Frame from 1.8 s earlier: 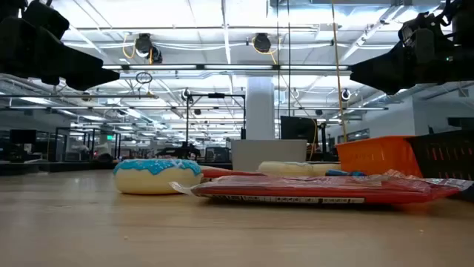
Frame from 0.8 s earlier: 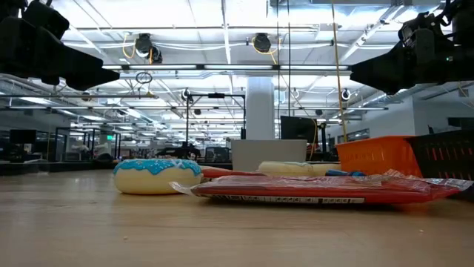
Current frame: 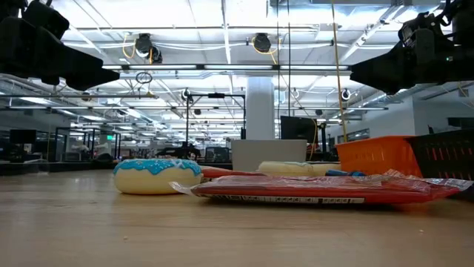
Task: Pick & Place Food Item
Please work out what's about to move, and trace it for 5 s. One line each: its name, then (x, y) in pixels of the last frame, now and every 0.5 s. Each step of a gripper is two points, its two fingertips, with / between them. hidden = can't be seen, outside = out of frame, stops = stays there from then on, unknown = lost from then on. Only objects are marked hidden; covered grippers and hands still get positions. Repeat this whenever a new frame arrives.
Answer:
robot's left gripper: (120, 76)/(103, 64) (120, 76)/(102, 64) (120, 76)/(102, 64) (122, 48)/(106, 17) (123, 68)/(124, 36) (131, 136)/(150, 120) (144, 167)/(168, 155) (154, 173)/(179, 165) (155, 173)/(167, 171) (181, 138)/(181, 137) (207, 76)/(208, 76)

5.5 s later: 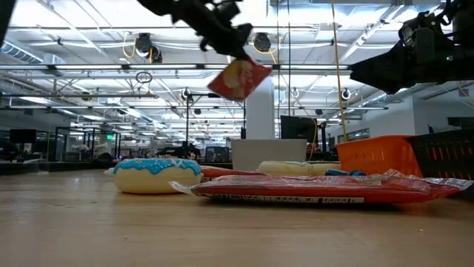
small red snack pouch: (239, 79) (257, 120) (265, 132) (277, 146) hidden hidden hidden hidden hidden hidden hidden
robot's left gripper: (249, 59)/(249, 59) (276, 98)/(276, 99) (284, 109)/(284, 109) (284, 104)/(286, 110) (279, 96)/(285, 105) (266, 45)/(269, 40) (227, 37)/(227, 26) (169, 120)/(167, 116) (166, 164)/(165, 166) (160, 186)/(159, 189) (167, 169)/(167, 169)

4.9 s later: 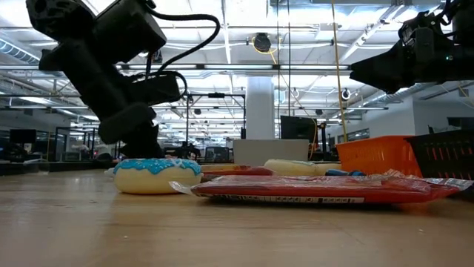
red and yellow popcorn packet: (213, 173) (226, 131) (244, 92) (251, 76) (251, 73) (263, 75) (281, 104) (277, 115) (275, 124) (272, 131) (270, 137)
robot's left gripper: (162, 180)/(162, 180) (198, 103)/(198, 103) (227, 61)/(227, 61) (234, 60)/(234, 60) (228, 65)/(228, 65) (245, 72)/(245, 72) (266, 92)/(266, 92) (261, 108)/(261, 108) (261, 108)/(261, 108) (260, 118)/(260, 118) (257, 120)/(257, 120)

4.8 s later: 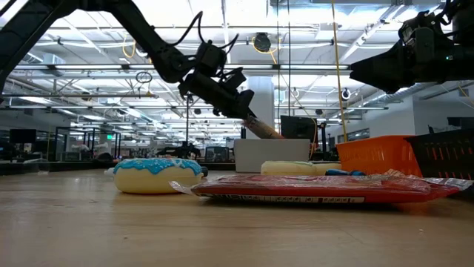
red and yellow popcorn packet: (270, 136) (270, 138) (266, 142) (264, 144) hidden hidden hidden hidden hidden hidden hidden
robot's left gripper: (257, 119)/(257, 119) (257, 123)/(257, 123) (256, 127)/(256, 127) (255, 130)/(255, 130) (254, 121)/(261, 123) (255, 52)/(264, 47) (255, 8)/outside (253, 80)/(253, 65) (243, 162)/(245, 164) (242, 158)/(241, 163) (242, 154)/(242, 161)

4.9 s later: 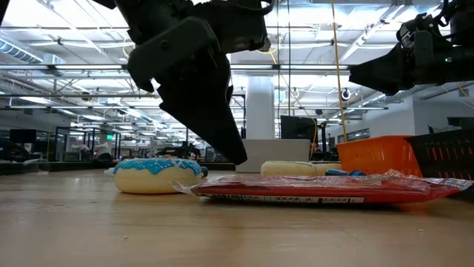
red plastic-wrapped popcorn packet: (323, 189) (344, 191) (344, 189) (331, 185) (293, 178) (274, 175) (274, 175) (276, 176) (271, 128) (267, 79) (263, 31)
robot's left gripper: (241, 154)/(241, 160) (247, 189)/(246, 203) (241, 199)/(241, 203) (241, 195)/(241, 195) (246, 85)/(246, 85) (245, 44)/(245, 40) (211, 94)/(196, 109) (221, 157)/(206, 187) (223, 162)/(221, 168) (240, 63)/(240, 64) (241, 30)/(241, 30)

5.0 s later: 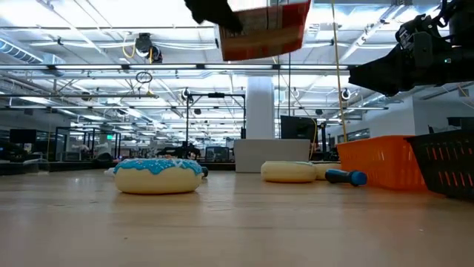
red plastic-wrapped popcorn packet: (263, 31) (270, 78) (276, 125) (274, 136) (275, 136) (274, 137) (274, 136) hidden hidden hidden hidden
robot's left gripper: (241, 30)/(241, 30) (255, 69)/(256, 70) (260, 122)/(261, 123) (258, 130)/(258, 133) (256, 128)/(257, 132) (254, 129)/(256, 132) (247, 115)/(256, 125) (255, 90)/(268, 96) (225, 41)/(235, 36) (134, 105)/(142, 105) (126, 161)/(123, 163)

